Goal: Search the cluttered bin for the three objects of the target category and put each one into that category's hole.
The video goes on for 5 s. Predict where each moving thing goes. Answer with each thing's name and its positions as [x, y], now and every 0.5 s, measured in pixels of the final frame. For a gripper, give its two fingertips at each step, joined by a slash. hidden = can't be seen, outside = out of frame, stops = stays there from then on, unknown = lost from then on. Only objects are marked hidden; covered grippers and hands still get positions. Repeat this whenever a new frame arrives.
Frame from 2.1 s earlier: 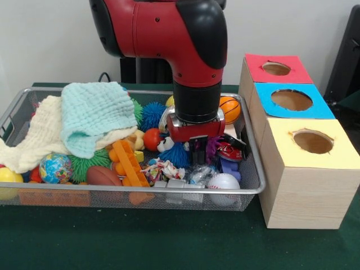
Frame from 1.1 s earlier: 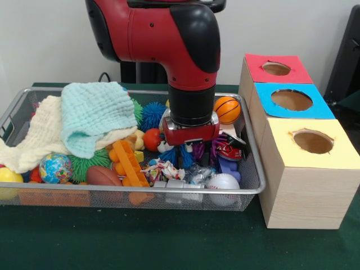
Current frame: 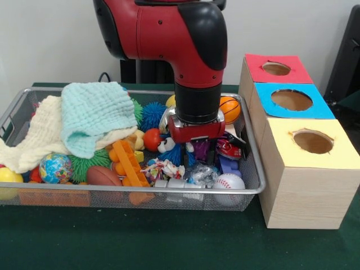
purple spiky toy: [206, 148] [205, 149] [205, 150] [205, 149] [204, 150] [203, 150] [204, 144] [203, 139] stops
gripper: [207, 165]/[188, 169] [207, 169]/[188, 172] [209, 170]/[190, 173] [209, 164]/[190, 167] [208, 166]/[190, 170] [201, 170]/[189, 172] [198, 166]/[198, 166] [198, 150]/[198, 150] [198, 141]/[195, 141] [211, 141]/[191, 143] [219, 145]/[198, 147]

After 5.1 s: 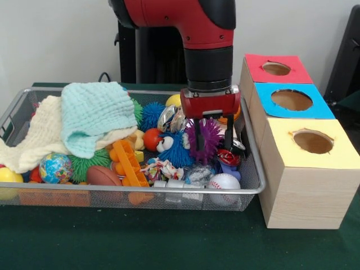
multicoloured rope toy: [162, 170] [162, 170] [162, 170] [162, 170] [162, 171] [163, 171] [166, 169] [170, 166] stops
gripper: [222, 147]/[201, 150] [241, 157]/[218, 160] [243, 159]/[221, 161] [210, 161]/[188, 162] [186, 169]/[163, 169] [183, 175]/[162, 176] [187, 175]/[166, 176] [195, 165]/[175, 167] [199, 162]/[179, 163] [199, 171]/[179, 172] [200, 170]/[180, 171]

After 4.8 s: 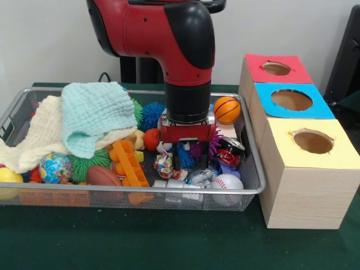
multicoloured rope toy: [170, 168] [170, 168] [170, 168] [170, 166] [163, 170] stops
gripper: [199, 170]/[179, 171] [200, 169]/[180, 171] [201, 169]/[181, 171] [203, 168]/[183, 169] [222, 159]/[202, 161] [233, 153]/[213, 156] [231, 159]/[212, 161] [221, 151]/[201, 153] [214, 147]/[193, 148] [196, 152]/[175, 153] [190, 154]/[169, 155]

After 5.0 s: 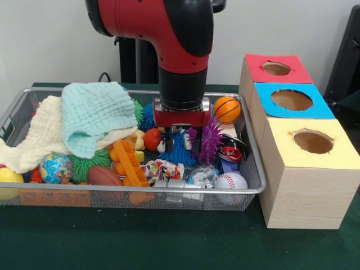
purple spiky toy: [205, 140] [207, 141] [208, 145] [206, 147] [202, 145] [205, 148] [204, 148] [206, 146] stops
gripper: [192, 153]/[171, 154] [201, 153]/[182, 154] [211, 161]/[190, 162] [226, 169]/[205, 170] [230, 168]/[210, 169] [215, 168]/[195, 169] [207, 169]/[186, 170] [201, 169]/[180, 169] [200, 161]/[181, 161] [203, 157]/[183, 157] [210, 160]/[190, 161]

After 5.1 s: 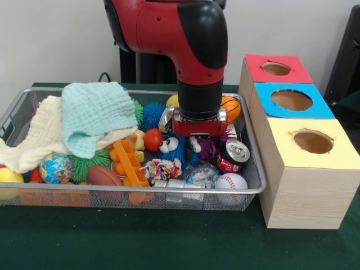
gripper: [211, 163]/[191, 164] [209, 166]/[190, 167] [210, 167]/[190, 167] [210, 167]/[191, 167] [212, 168]/[193, 169] [215, 168]/[196, 169] [214, 166]/[195, 165] [210, 165]/[192, 162] [206, 164]/[188, 160] [204, 166]/[185, 162] [203, 170]/[185, 167]

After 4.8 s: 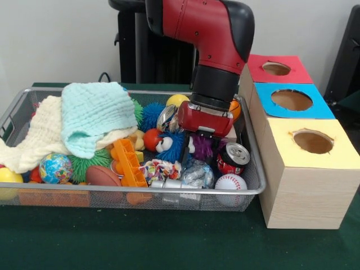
crushed clear plastic bottle: [197, 177] [197, 178] [197, 178] [196, 178] [195, 179] [195, 179] [195, 179] [195, 179] [190, 174] [185, 168] [192, 178]
purple spiky toy: [204, 145] [205, 148] [206, 148] [205, 150] [204, 152] [204, 152] [204, 152] [204, 152] [206, 151] stops
multicoloured rope toy: [160, 170] [160, 170] [160, 170] [160, 170] [159, 170] [159, 170] [159, 170] [159, 170] [156, 170] [151, 167] [155, 169]
gripper: [203, 167]/[184, 164] [204, 171]/[186, 168] [206, 171]/[188, 168] [205, 172]/[188, 170] [203, 175]/[186, 173] [203, 176]/[186, 174] [202, 175]/[188, 174] [202, 175]/[188, 174] [200, 171]/[186, 169] [190, 166]/[188, 166] [178, 167]/[178, 167]

